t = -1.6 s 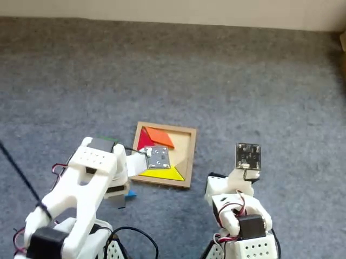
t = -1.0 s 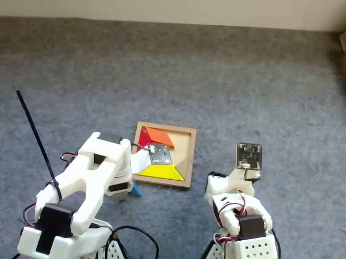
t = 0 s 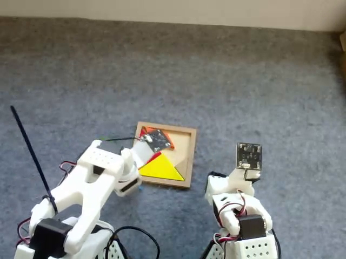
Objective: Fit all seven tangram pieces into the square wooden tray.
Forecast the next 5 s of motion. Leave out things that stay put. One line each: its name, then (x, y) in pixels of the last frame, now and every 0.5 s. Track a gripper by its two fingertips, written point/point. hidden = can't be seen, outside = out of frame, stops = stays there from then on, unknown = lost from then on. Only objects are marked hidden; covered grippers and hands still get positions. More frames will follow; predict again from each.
small blue triangle: (134, 185) hidden hidden hidden hidden hidden (169, 144) hidden hidden hidden hidden
left gripper: (126, 181)/(133, 190) (129, 175)/(135, 184) (131, 169)/(137, 179) (143, 149)/(150, 158) (150, 149)/(157, 157) (151, 152)/(158, 160) (159, 142)/(165, 152) (165, 148)/(174, 160) (168, 146)/(176, 158) (166, 144)/(173, 154) (162, 137)/(170, 146)

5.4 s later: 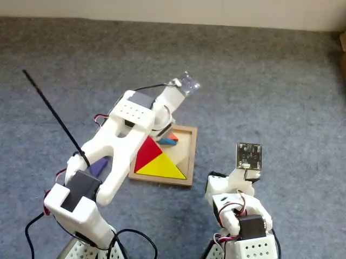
small blue triangle: (166, 140) hidden hidden hidden (161, 136) stops
left gripper: (157, 130)/(164, 139) (158, 131)/(165, 140) (159, 132)/(166, 140) (157, 130)/(165, 138) (154, 126)/(162, 134) (143, 125)/(151, 132) (142, 117)/(150, 124) (150, 128)/(158, 135) (150, 127)/(158, 135) (148, 125)/(156, 132) (147, 125)/(155, 132)

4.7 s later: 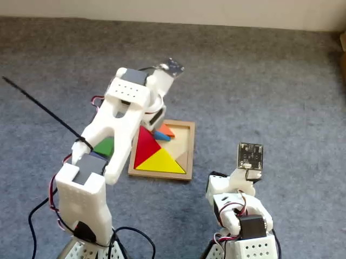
left gripper: (147, 125)/(155, 132) (146, 125)/(154, 132) (146, 125)/(154, 133) (148, 125)/(156, 132) (151, 133)/(159, 140) (155, 136)/(163, 143) (136, 138)/(149, 146) (112, 139)/(131, 149) (92, 141)/(116, 152) (92, 144)/(114, 154) (93, 146)/(113, 156)

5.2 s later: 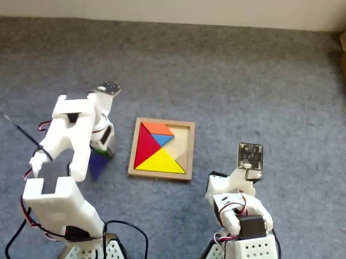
green square: (103, 147) hidden hidden hidden hidden hidden hidden (175, 148) stops
left gripper: (93, 147)/(112, 157) (120, 148)/(138, 159) (146, 149)/(164, 161) (157, 150)/(174, 162) (163, 149)/(179, 162) (162, 149)/(178, 162) (163, 146)/(179, 157) (162, 145)/(178, 155) (158, 145)/(175, 154) (147, 146)/(165, 154) (108, 152)/(133, 156)

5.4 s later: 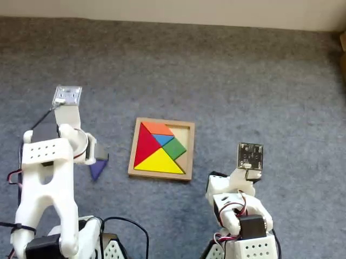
purple triangle: (96, 163) (96, 163) (96, 163) (96, 163) (94, 163) (90, 163) (89, 163) (91, 163) (96, 166) stops
left gripper: (77, 157)/(108, 158) (77, 159)/(109, 159) (78, 161)/(110, 160) (79, 162)/(111, 161) (79, 162)/(108, 160) (79, 160)/(104, 160) (80, 159)/(103, 161) (83, 156)/(104, 158) (91, 150)/(109, 154) (83, 156)/(105, 167) (77, 161)/(103, 178)

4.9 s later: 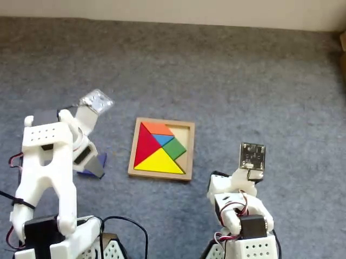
purple triangle: (96, 166) (96, 166) (97, 164) (99, 161) (101, 159) (99, 160) (98, 161) hidden hidden (110, 142) (110, 142)
left gripper: (76, 160)/(102, 177) (79, 165)/(105, 182) (81, 164)/(106, 181) (81, 162)/(107, 178) (82, 160)/(107, 175) (90, 158)/(115, 172) (91, 158)/(115, 171) (94, 155)/(114, 165) (99, 149)/(115, 157) (97, 142)/(126, 145) (97, 144)/(129, 144)

